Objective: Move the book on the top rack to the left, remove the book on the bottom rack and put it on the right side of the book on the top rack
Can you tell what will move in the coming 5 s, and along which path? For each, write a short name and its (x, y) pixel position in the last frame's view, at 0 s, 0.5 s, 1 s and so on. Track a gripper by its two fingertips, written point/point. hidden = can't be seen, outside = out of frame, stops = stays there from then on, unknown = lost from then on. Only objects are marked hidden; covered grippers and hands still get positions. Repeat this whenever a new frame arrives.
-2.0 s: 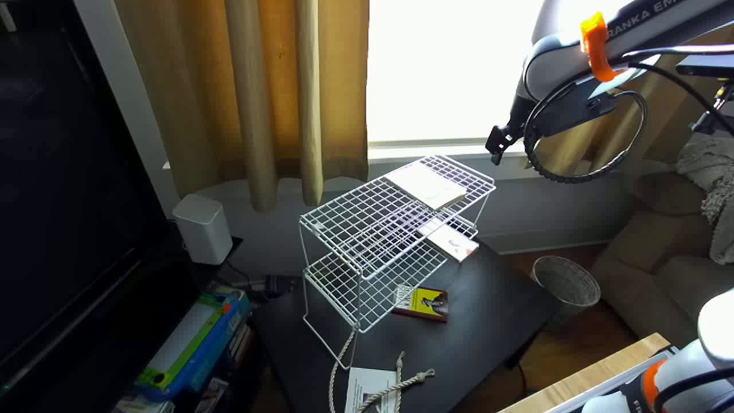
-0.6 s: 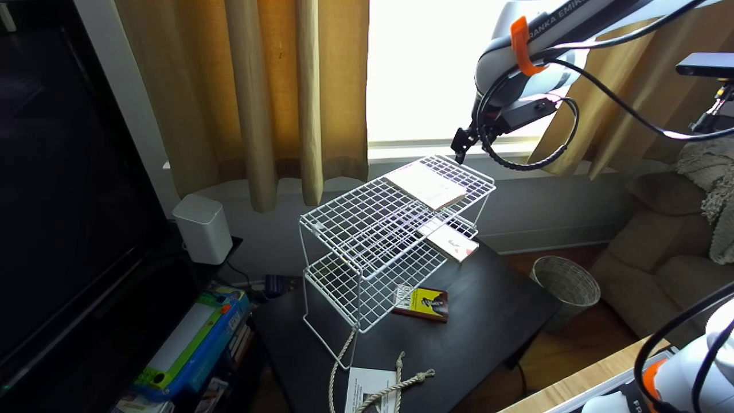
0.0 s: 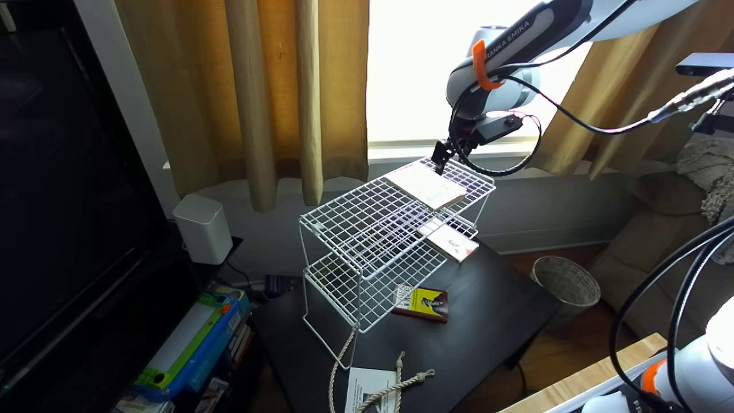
white book with green picture: (425, 185) (425, 185) (425, 185) (423, 185) (417, 188) (410, 190) stops
gripper: (462, 163)/(441, 173) (453, 172)/(433, 181) (448, 177)/(428, 185) (446, 180)/(426, 187) (437, 181)/(419, 188) (427, 186)/(411, 193) (424, 189)/(409, 196) (433, 183)/(418, 192) (461, 182)/(445, 192) (499, 188)/(477, 197) (497, 186)/(474, 194)

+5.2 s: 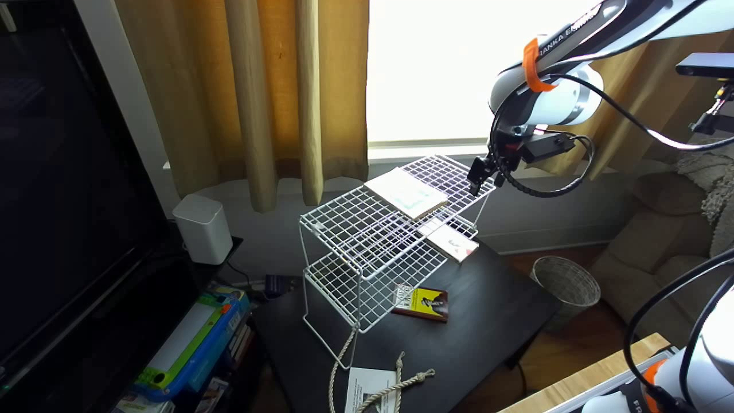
gripper: (497, 186)/(474, 194) (500, 203)/(477, 205) (505, 228)/(488, 222) (497, 247)/(483, 235) (492, 252)/(479, 240) (488, 257)/(475, 243) (480, 260)/(468, 245) (473, 261)/(462, 246) (467, 259)/(457, 244) (458, 258)/(453, 248) (457, 254)/(454, 248)

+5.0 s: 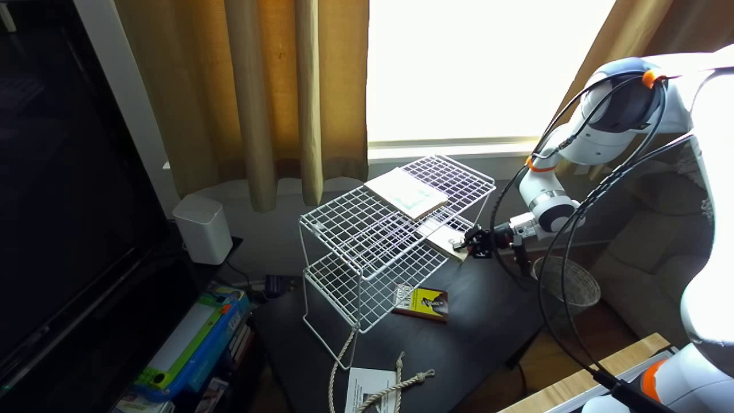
white paperback with orange logo: (447, 239) (448, 238) (449, 237) (452, 237) (459, 240) (468, 246) (481, 254) (493, 256) (500, 253) (511, 246) (518, 236)
gripper: (457, 254)/(454, 248) (462, 255)/(458, 247) (463, 251)/(461, 247) (466, 247)/(465, 244) (475, 252)/(474, 249) (486, 257)/(485, 253) (501, 265)/(499, 262) (518, 266)/(516, 263) (519, 264)/(517, 260) (537, 258)/(535, 255) (542, 248)/(541, 245)

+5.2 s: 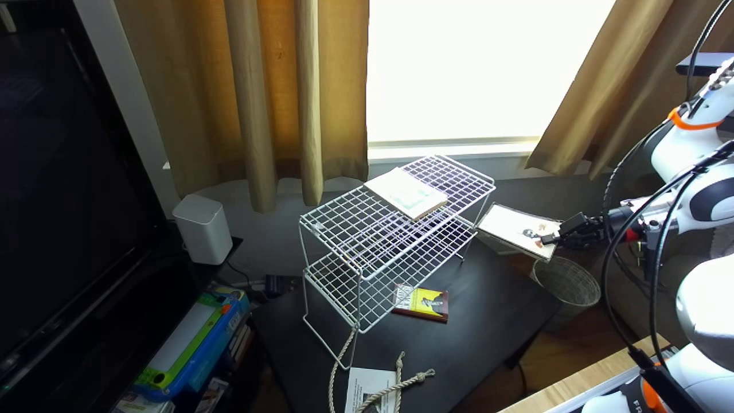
white paperback with orange logo: (521, 232) (523, 223) (523, 215) (515, 204) (503, 193) (493, 183) (475, 174) (459, 174) (446, 174) (438, 173) (435, 175)
gripper: (543, 245)/(541, 241) (547, 235)/(546, 232) (544, 230)/(544, 226) (535, 219)/(536, 216) (520, 208)/(520, 204) (512, 197)/(511, 193) (494, 188)/(492, 183) (476, 187)/(475, 183) (465, 183)/(463, 179) (454, 183)/(451, 179) (455, 188)/(449, 178)

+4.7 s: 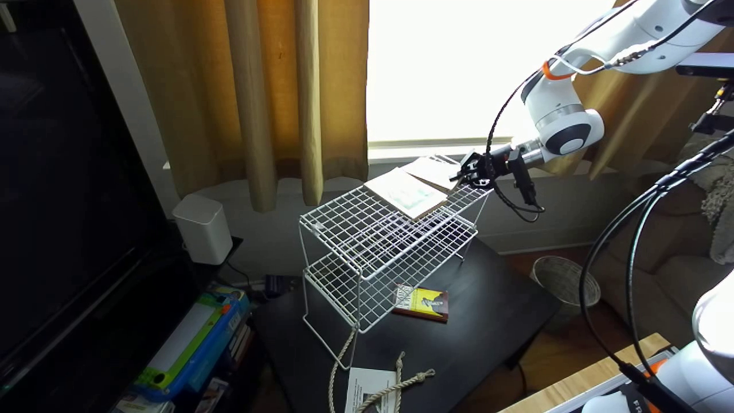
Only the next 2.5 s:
gripper: (452, 184)/(449, 179) (459, 190)/(449, 175) (469, 190)/(453, 169) (480, 183)/(462, 162) (502, 170)/(477, 157) (513, 150)/(487, 144)

